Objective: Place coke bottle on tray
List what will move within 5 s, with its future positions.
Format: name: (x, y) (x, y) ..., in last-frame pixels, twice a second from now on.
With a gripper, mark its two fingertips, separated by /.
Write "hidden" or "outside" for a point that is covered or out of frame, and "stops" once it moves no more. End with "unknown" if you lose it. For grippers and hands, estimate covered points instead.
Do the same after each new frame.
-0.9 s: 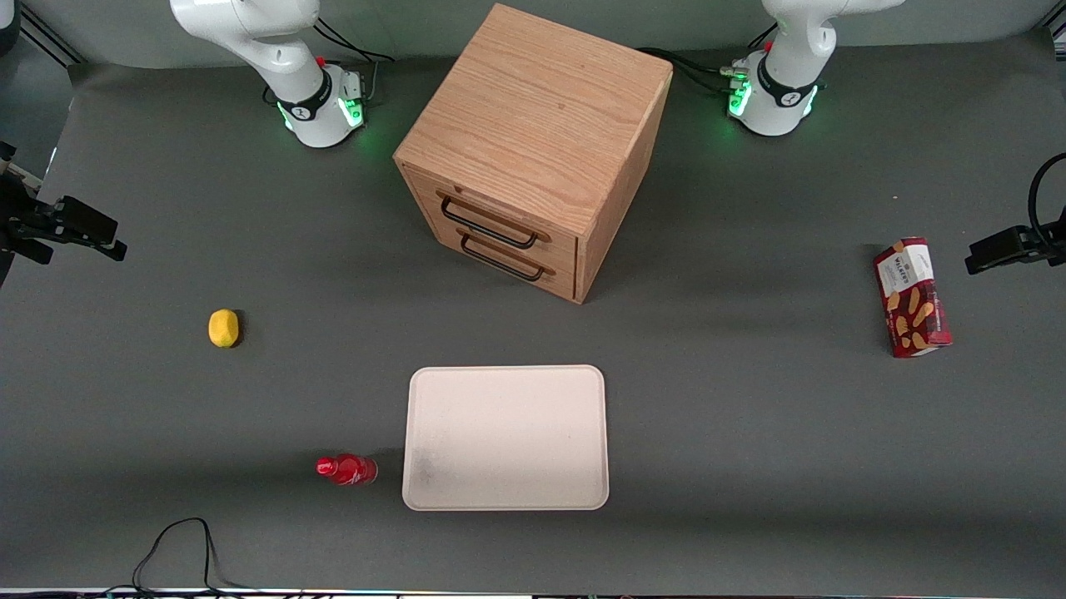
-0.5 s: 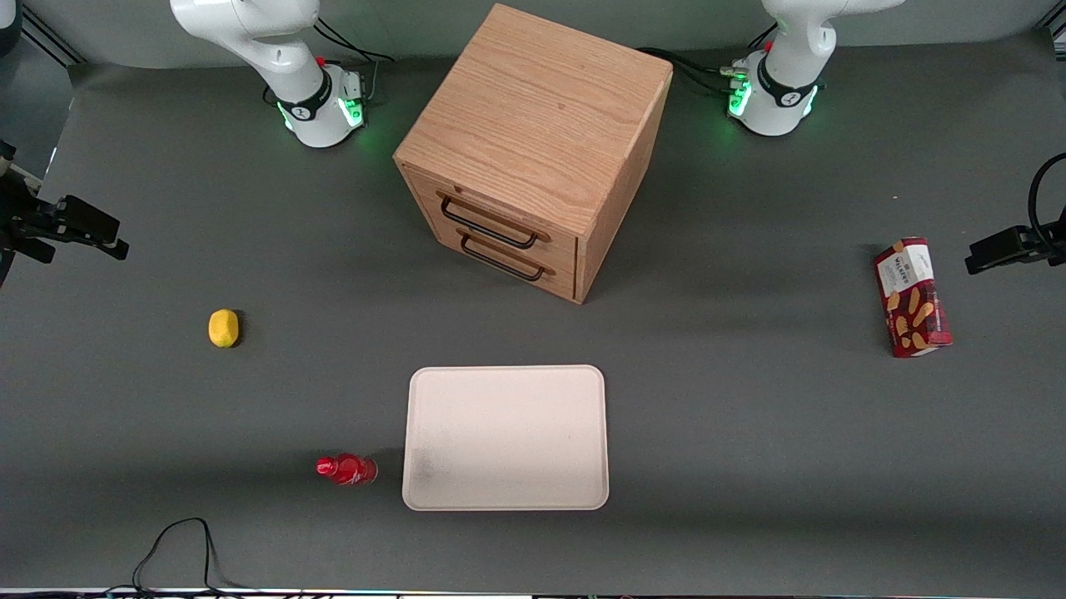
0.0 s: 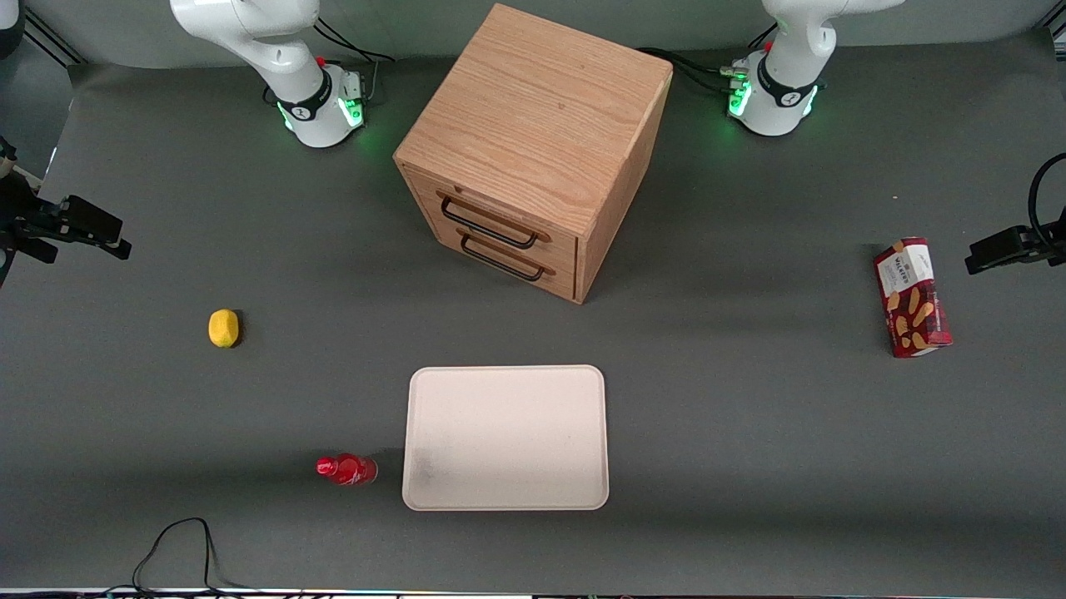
red coke bottle: (348, 469) (348, 469) (348, 469) (348, 469) (348, 469) (348, 469) (348, 469) (349, 469) (351, 464) (339, 448) (309, 419)
gripper: (59, 258)/(127, 254) (80, 266)/(147, 260) (144, 313)/(213, 304) (199, 375)/(268, 363) (224, 413)/(291, 401) (269, 459)/(328, 449) (301, 477)/(354, 468) (311, 479)/(354, 472) (328, 477)/(345, 475) (315, 460)/(332, 457) (266, 426)/(285, 423)

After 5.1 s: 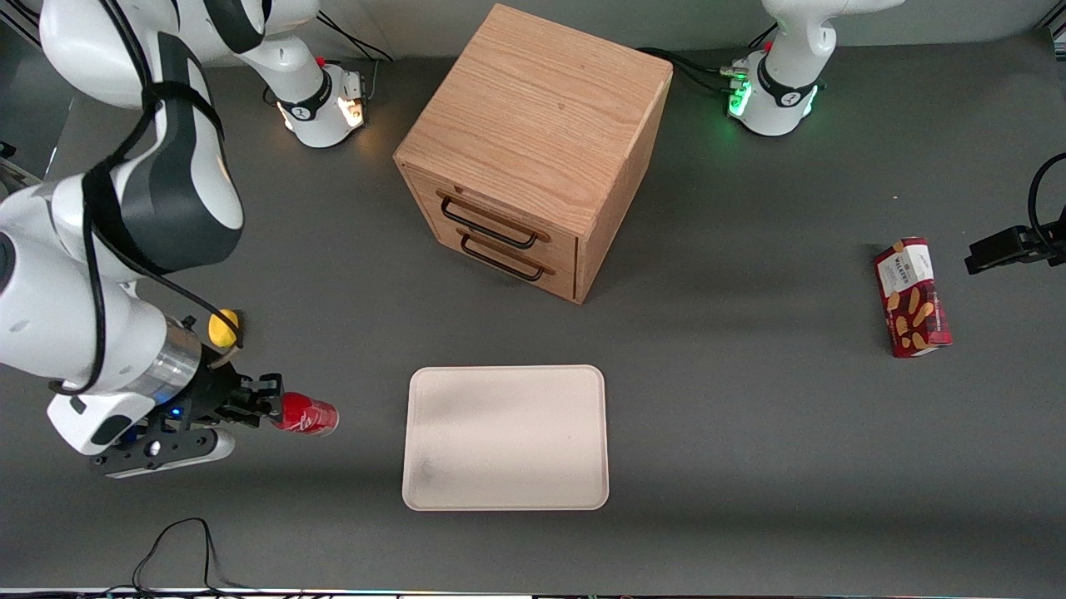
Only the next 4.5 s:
red coke bottle: (301, 413) (337, 401) (392, 390) (410, 440) (421, 454) stops
gripper: (261, 421)/(281, 417) (299, 406)/(319, 401) (358, 392)/(378, 389) (383, 441)/(401, 439) (398, 458)/(416, 456) (402, 463)/(421, 460) (376, 454)/(428, 450) (301, 360)/(365, 361) (156, 275)/(223, 279) (75, 250)/(144, 248)

